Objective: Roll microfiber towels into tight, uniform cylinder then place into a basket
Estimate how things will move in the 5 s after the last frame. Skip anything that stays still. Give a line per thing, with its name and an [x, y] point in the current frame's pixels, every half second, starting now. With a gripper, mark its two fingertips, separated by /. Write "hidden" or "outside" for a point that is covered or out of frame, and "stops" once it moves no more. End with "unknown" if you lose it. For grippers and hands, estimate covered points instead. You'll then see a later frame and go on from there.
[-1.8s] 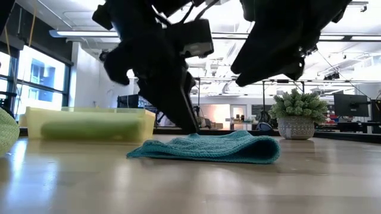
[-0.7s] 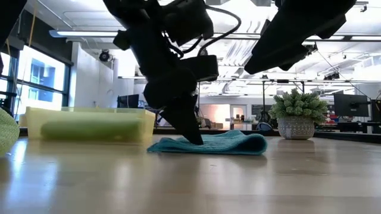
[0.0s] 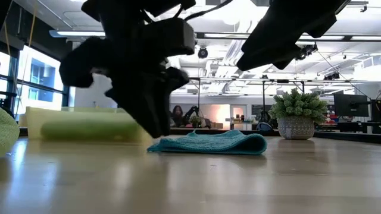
teal microfiber towel: [208, 144] [208, 144] [208, 144] [208, 144] [208, 144] [209, 144] [211, 144] [215, 144] [219, 141] [221, 138] [215, 135]
left gripper: [157, 138]/[167, 135] [153, 139]/[165, 132] [168, 127]/[176, 122] [158, 114]/[167, 111] [136, 117]/[152, 111] [143, 150]/[167, 132] [151, 148]/[175, 133] [155, 151]/[171, 141] [158, 149]/[167, 142] [159, 144]/[163, 139] [158, 133]/[162, 129]
right gripper: [240, 70]/[237, 65] [276, 79]/[272, 73] [309, 55]/[303, 51] [309, 60]/[296, 60] [289, 96]/[269, 96] [276, 133]/[254, 125] [276, 153]/[251, 137] [275, 157]/[259, 142] [274, 148]/[266, 138] [270, 137]/[267, 132] [254, 133]/[251, 129]

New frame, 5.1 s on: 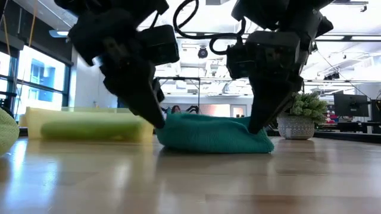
teal microfiber towel: [214, 134] [206, 134] [205, 139] [207, 141] [209, 142] [210, 141] [211, 142] [212, 143] [213, 143] [206, 143] [198, 140]
left gripper: [161, 128]/[165, 124] [160, 136]/[163, 133] [158, 114]/[161, 111] [168, 131]/[171, 129] [174, 142]/[177, 140] [175, 142]/[178, 140] [176, 142]/[179, 140] [176, 143]/[179, 141] [167, 114]/[171, 110] [164, 108]/[170, 105] [147, 117]/[161, 111]
right gripper: [252, 134]/[249, 130] [243, 134]/[242, 131] [249, 143]/[246, 140] [249, 143]/[246, 140] [251, 130]/[248, 127] [249, 122]/[244, 119] [248, 141]/[239, 134] [252, 152]/[244, 141] [250, 153]/[247, 145] [245, 151]/[245, 144] [234, 142]/[240, 136]

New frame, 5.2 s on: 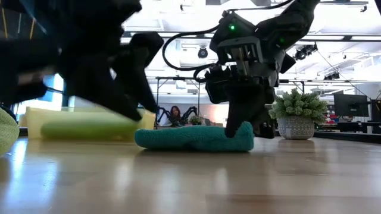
teal microfiber towel: [195, 139] [194, 138] [195, 136] [195, 136] [196, 138] [202, 138] [208, 137] [207, 138] [206, 139] stops
left gripper: [139, 121]/[156, 113] [146, 143]/[158, 132] [154, 139]/[165, 124] [155, 141]/[165, 124] [153, 144]/[161, 132] [150, 149]/[153, 144] [150, 151]/[153, 147] [149, 150]/[150, 146] [148, 150]/[147, 145] [142, 143]/[142, 139] [138, 129]/[145, 127]
right gripper: [229, 137]/[238, 132] [225, 137]/[235, 131] [224, 137]/[234, 131] [224, 137]/[234, 131] [224, 137]/[234, 131] [225, 124]/[233, 119] [230, 110]/[235, 104] [240, 122]/[243, 113] [250, 135]/[251, 122] [255, 144]/[254, 133] [252, 147]/[250, 142]

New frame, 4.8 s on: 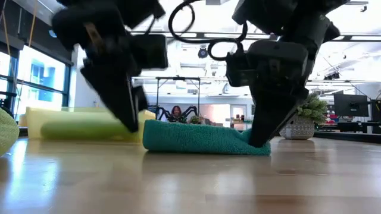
teal microfiber towel: [205, 139] [201, 139] [198, 140] [198, 140] [198, 139] [197, 139] [195, 140] [192, 141] [192, 141] [197, 140] [196, 139]
left gripper: [133, 133]/[138, 130] [145, 123]/[157, 123] [157, 127]/[170, 125] [158, 146]/[167, 138] [158, 152]/[166, 142] [159, 152]/[166, 142] [160, 151]/[166, 142] [156, 148]/[162, 141] [141, 132]/[150, 129] [140, 112]/[152, 109] [144, 130]/[154, 122]
right gripper: [254, 147]/[251, 142] [249, 147]/[248, 142] [244, 147]/[244, 141] [245, 139]/[244, 133] [252, 118]/[243, 115] [246, 127]/[234, 122] [237, 145]/[228, 135] [227, 150]/[224, 141] [227, 149]/[229, 141] [233, 147]/[239, 139] [230, 146]/[239, 137]

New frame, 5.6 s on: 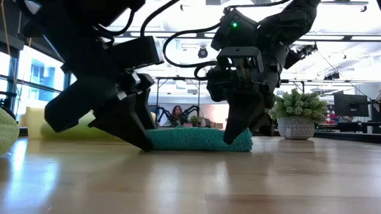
teal microfiber towel: [196, 139] [187, 138] [184, 141] [184, 141] [183, 141] [180, 143] [181, 143] [183, 136] [185, 133] [187, 137] [186, 139]
left gripper: [149, 151]/[156, 138] [131, 139]/[135, 131] [130, 145]/[122, 140] [130, 147]/[120, 142] [131, 147]/[121, 142] [133, 147]/[123, 142] [135, 142]/[127, 137] [129, 117]/[135, 112] [125, 94]/[141, 93] [125, 88]/[144, 95] [142, 120]/[158, 118]
right gripper: [227, 144]/[238, 136] [233, 133]/[243, 128] [228, 136]/[239, 129] [235, 102]/[236, 95] [260, 111]/[238, 106] [238, 151]/[226, 133] [237, 155]/[228, 138] [240, 152]/[235, 139] [242, 148]/[242, 139] [238, 146]/[241, 138] [236, 145]/[240, 138]

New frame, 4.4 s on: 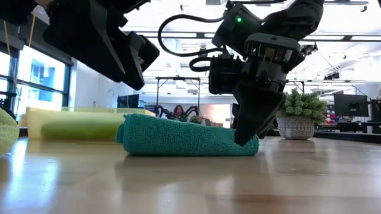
teal microfiber towel: [187, 137] [186, 138] [186, 141] [184, 141] [181, 141] [178, 141] [175, 141] [171, 142] [176, 141] [183, 139] [188, 137]
left gripper: [120, 82]/[140, 90] [142, 114]/[160, 114] [141, 145]/[151, 136] [141, 145]/[132, 143] [141, 144]/[118, 147] [139, 142]/[113, 147] [139, 142]/[113, 147] [139, 142]/[113, 147] [124, 127]/[112, 130] [104, 110]/[110, 108] [119, 101]/[130, 97]
right gripper: [239, 146]/[242, 138] [236, 145]/[240, 138] [236, 145]/[240, 138] [233, 132]/[232, 127] [235, 128]/[228, 124] [238, 138]/[226, 129] [228, 144]/[218, 132] [218, 150]/[211, 135] [226, 149]/[221, 136] [238, 147]/[235, 136] [240, 144]/[243, 135]

